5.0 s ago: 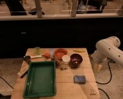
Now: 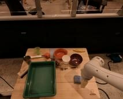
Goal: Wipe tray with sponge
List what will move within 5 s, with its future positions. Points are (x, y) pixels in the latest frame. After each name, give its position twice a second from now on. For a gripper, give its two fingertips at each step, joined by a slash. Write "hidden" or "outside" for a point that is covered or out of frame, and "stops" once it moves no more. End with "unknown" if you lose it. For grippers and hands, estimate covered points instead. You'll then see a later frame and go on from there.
robot's right gripper: (82, 86)/(81, 72) (81, 86)/(81, 72) (80, 87)/(81, 73) (79, 87)/(81, 74) (79, 88)/(82, 75) (79, 88)/(82, 76) (80, 88)/(82, 76) (80, 86)/(82, 78) (81, 84)/(82, 80) (82, 83)/(83, 81) (82, 82)/(83, 80)

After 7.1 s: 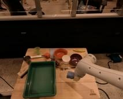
blue sponge: (72, 75) (68, 76) (66, 80) (68, 90) (69, 92) stops
robot's right gripper: (74, 80)/(75, 72) (72, 83)/(72, 68) (67, 79)/(67, 70) (65, 78)/(65, 73) (66, 82)/(66, 72) (66, 86)/(66, 71) (66, 88)/(67, 73) (66, 90)/(67, 75) (66, 93)/(66, 77) (67, 95)/(65, 80) (68, 98)/(67, 83)

